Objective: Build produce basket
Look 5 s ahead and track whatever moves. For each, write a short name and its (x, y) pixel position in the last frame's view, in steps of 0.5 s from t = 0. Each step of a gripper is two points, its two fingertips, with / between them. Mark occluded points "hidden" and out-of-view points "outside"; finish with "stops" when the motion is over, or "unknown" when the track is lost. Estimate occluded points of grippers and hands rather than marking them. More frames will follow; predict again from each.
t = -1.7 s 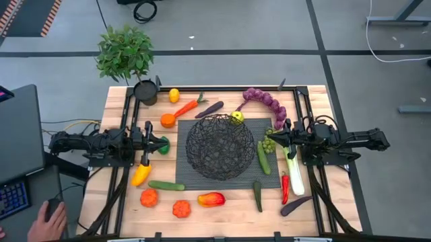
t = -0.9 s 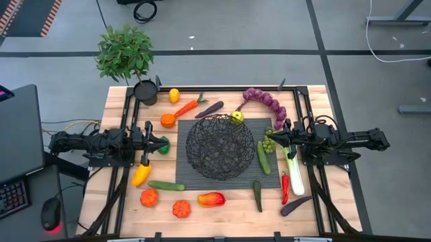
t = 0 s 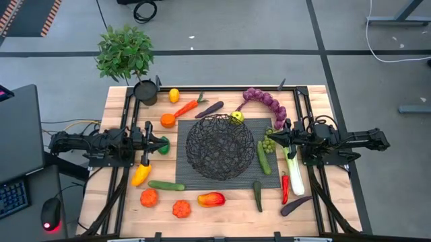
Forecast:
robot's left gripper: (169, 142)/(169, 144) (166, 135)/(166, 136) (183, 129)/(183, 130) (186, 119)/(186, 120) (188, 109)/(188, 110) (178, 113)/(182, 119) (171, 118)/(178, 123) (173, 113)/(180, 117) (167, 114)/(176, 117) stops
robot's right gripper: (268, 135)/(268, 135) (268, 135)/(268, 135) (268, 135)/(268, 135) (269, 131)/(269, 131) (270, 114)/(270, 114) (250, 110)/(250, 110) (236, 100)/(236, 100) (235, 102)/(236, 101) (262, 133)/(272, 130) (267, 159)/(276, 156) (262, 166)/(272, 165)

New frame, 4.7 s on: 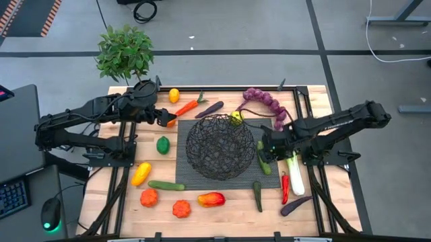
light green cucumber: (263, 158) (263, 158) (263, 158) (264, 157) (266, 159) (259, 155) (247, 147) (236, 145) (230, 152) (224, 158) (224, 158)
robot's left gripper: (168, 113)/(177, 116) (168, 113)/(177, 116) (167, 114)/(176, 118) (166, 115)/(175, 118) (166, 115)/(175, 119) (169, 113)/(178, 116) (167, 116)/(176, 119) (147, 126)/(158, 130) (149, 128)/(161, 133) (154, 135)/(166, 140) (154, 150)/(167, 154)
robot's right gripper: (267, 163)/(278, 161) (263, 163)/(272, 162) (262, 161)/(270, 159) (262, 162)/(269, 160) (265, 167)/(269, 166) (275, 148)/(280, 147) (243, 146)/(246, 145) (237, 150)/(242, 149) (234, 147)/(243, 144) (238, 139)/(246, 135) (245, 138)/(253, 133)

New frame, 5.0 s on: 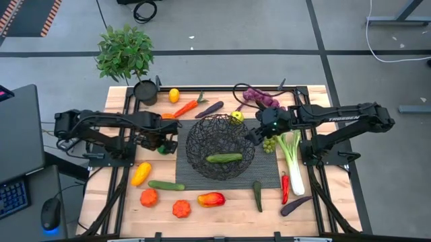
green lime: (163, 145) (163, 145) (164, 140) (165, 138) (176, 135) (189, 131) (200, 129) (206, 136) (214, 149) (234, 142) (233, 142)
robot's left gripper: (154, 150)/(167, 154) (157, 146)/(169, 147) (157, 141)/(169, 143) (160, 139)/(170, 141) (166, 138)/(175, 139) (177, 124)/(185, 127) (199, 129)/(205, 134) (199, 135)/(205, 140) (200, 134)/(206, 146) (199, 137)/(208, 142) (203, 121)/(208, 129)
robot's right gripper: (245, 138)/(253, 133) (246, 137)/(254, 132) (247, 138)/(255, 134) (247, 138)/(255, 134) (247, 141)/(255, 137) (251, 141)/(259, 137) (253, 141)/(261, 137) (254, 137)/(263, 136) (253, 142)/(262, 141) (265, 175)/(276, 174) (256, 193)/(268, 190)

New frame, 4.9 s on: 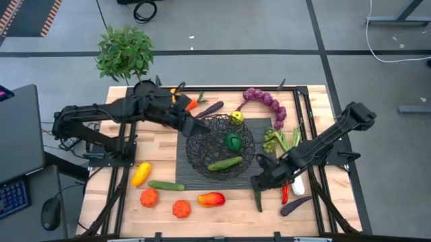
dark green cucumber: (258, 196) (258, 196) (258, 196) (258, 200) (258, 204) (257, 204) (257, 204) (259, 204) (264, 206) (265, 193) (240, 152)
robot's left gripper: (205, 124)/(210, 130) (192, 119)/(198, 129) (192, 122)/(197, 132) (192, 121)/(198, 130) (193, 121)/(199, 129) (193, 117)/(199, 125) (193, 115)/(199, 122) (193, 116)/(198, 125) (197, 111)/(200, 123) stops
robot's right gripper: (257, 191)/(269, 188) (253, 195)/(265, 193) (256, 192)/(264, 191) (262, 197)/(266, 196) (253, 172)/(256, 171) (259, 191)/(265, 189) (254, 198)/(265, 196) (256, 199)/(266, 198) (261, 201)/(267, 200) (263, 192)/(267, 191) (237, 144)/(240, 143)

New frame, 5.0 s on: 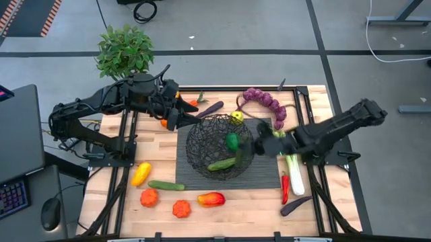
dark green cucumber: (240, 152) (232, 141) (220, 139) (214, 141) stops
robot's left gripper: (199, 110)/(201, 120) (198, 111)/(201, 121) (196, 110)/(199, 120) (193, 113)/(197, 123) (193, 114)/(197, 123) (190, 116)/(196, 125) (190, 115)/(196, 124) (190, 116)/(196, 123) (190, 119)/(195, 126) stops
robot's right gripper: (237, 144)/(240, 143) (228, 133)/(232, 132) (234, 146)/(243, 146) (260, 178)/(272, 179) (275, 177)/(288, 177) (277, 179)/(289, 178) (276, 183)/(287, 182) (275, 185)/(286, 184) (277, 190)/(288, 189) (281, 194)/(292, 193) (280, 194)/(291, 192)

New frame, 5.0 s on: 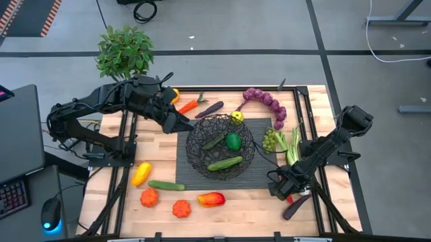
red chili pepper: (286, 190) (284, 188) (276, 179) (256, 158) (237, 147) (229, 158) (224, 153) stops
robot's left gripper: (189, 121)/(194, 129) (189, 121)/(194, 128) (189, 121)/(195, 127) (192, 115)/(196, 125) (193, 114)/(196, 125) (193, 110)/(196, 121) (191, 104)/(197, 112) (190, 106)/(196, 114) (187, 113)/(193, 121) stops
robot's right gripper: (280, 194)/(291, 192) (283, 190)/(288, 189) (270, 181)/(273, 180) (238, 149)/(241, 149) (235, 141)/(243, 142) (254, 140)/(265, 143) (265, 137)/(276, 142) (267, 141)/(277, 147) (266, 138)/(275, 144) (263, 139)/(269, 142) (258, 137)/(260, 138)

